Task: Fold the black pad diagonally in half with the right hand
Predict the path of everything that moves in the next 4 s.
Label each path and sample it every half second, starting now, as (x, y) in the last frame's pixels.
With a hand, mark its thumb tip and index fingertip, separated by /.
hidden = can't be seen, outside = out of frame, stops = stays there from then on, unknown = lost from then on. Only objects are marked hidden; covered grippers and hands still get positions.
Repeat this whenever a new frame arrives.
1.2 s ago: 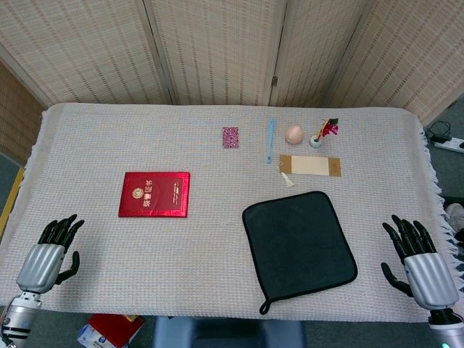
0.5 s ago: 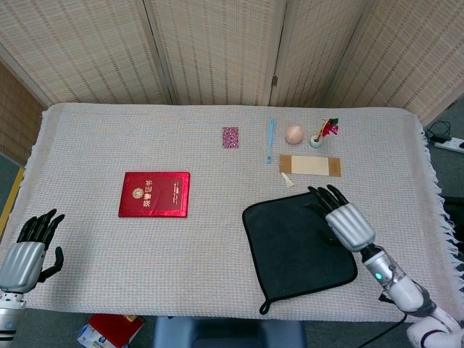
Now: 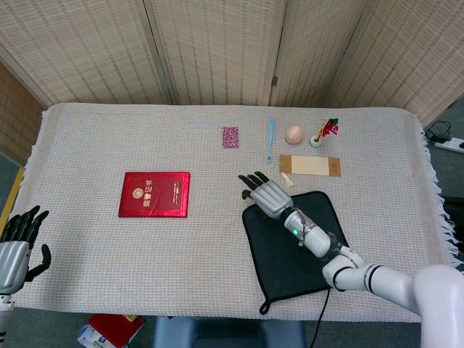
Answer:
black pad with yellow underside: (298, 245) (298, 245) (298, 245) (298, 245) (300, 246) (306, 251) (311, 255) (315, 258) (319, 258)
left robot hand: (44, 245)/(49, 212) (41, 243)/(45, 210) (40, 242)/(44, 209) (40, 242)/(44, 209) (41, 242)/(45, 209) (47, 244)/(52, 211) (53, 246)/(59, 213) (55, 246)/(62, 214) (59, 246)/(65, 215)
right robot hand: (244, 198)/(239, 176) (238, 202)/(232, 180) (242, 207)/(232, 182) (247, 210)/(234, 183) (262, 221)/(246, 191) (296, 243)/(277, 212) (324, 261)/(305, 230) (337, 274)/(319, 241) (349, 271)/(334, 239)

